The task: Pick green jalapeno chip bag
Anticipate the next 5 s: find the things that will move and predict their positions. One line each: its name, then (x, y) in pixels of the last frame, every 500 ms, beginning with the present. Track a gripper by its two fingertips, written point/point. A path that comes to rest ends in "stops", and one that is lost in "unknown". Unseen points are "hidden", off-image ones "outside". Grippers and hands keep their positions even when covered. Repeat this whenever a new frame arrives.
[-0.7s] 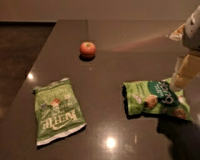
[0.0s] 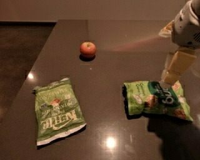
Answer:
robot gripper: (163, 85)/(160, 34) (141, 89)/(140, 38) (118, 92)/(119, 41) (99, 97)/(102, 47) (85, 105)/(89, 57) (84, 105)/(88, 56) (77, 108)/(82, 62) (70, 114)/(76, 71) (66, 117)/(72, 76) (62, 118)/(69, 81) (60, 118)/(66, 86)

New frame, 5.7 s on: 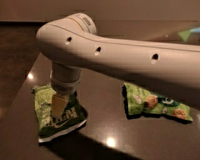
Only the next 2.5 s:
green Kettle jalapeno chip bag: (58, 110) (61, 102) (64, 95) (67, 87) (66, 78) (65, 72)
robot gripper: (57, 118)/(62, 94) (61, 109)/(65, 91) (65, 99)/(68, 88) (69, 90)/(71, 83) (69, 81)/(71, 75) (68, 76)/(70, 69)

